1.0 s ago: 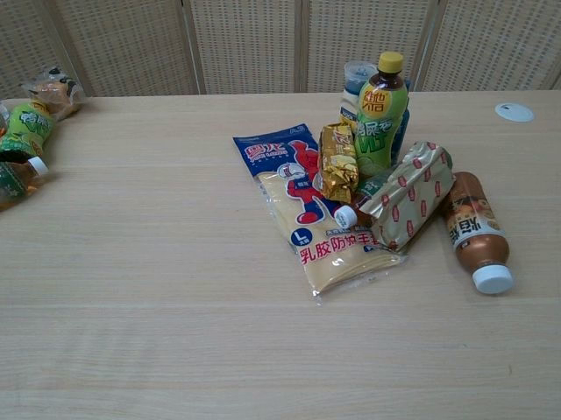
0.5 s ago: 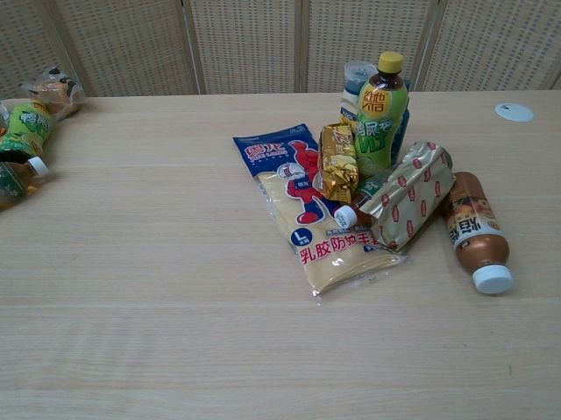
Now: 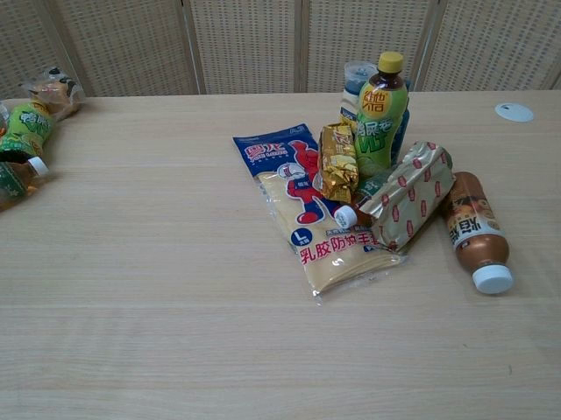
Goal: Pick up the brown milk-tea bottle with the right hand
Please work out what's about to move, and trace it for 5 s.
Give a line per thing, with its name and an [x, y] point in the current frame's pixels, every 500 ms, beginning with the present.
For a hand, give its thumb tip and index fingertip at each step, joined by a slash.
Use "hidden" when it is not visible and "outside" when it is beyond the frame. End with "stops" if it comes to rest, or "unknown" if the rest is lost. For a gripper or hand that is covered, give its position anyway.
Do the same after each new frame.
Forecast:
brown milk-tea bottle: [476, 229] [476, 229] [476, 229] [476, 229] [481, 226] [502, 212] [514, 201] [518, 197] [515, 199] [515, 199] [521, 188]
pale gold packet with red pattern: [410, 195] [410, 195] [410, 195] [410, 195] [411, 196] [415, 199] [420, 205] stops
right robot hand: outside [491, 228]/[486, 122] [484, 239]/[475, 138] [471, 250]/[461, 153] [470, 256]/[462, 162] [517, 238]/[516, 149] [541, 220]/[546, 132] [503, 221]/[510, 138] [499, 210]/[511, 137] [499, 219]/[511, 152] [505, 209]/[522, 161]

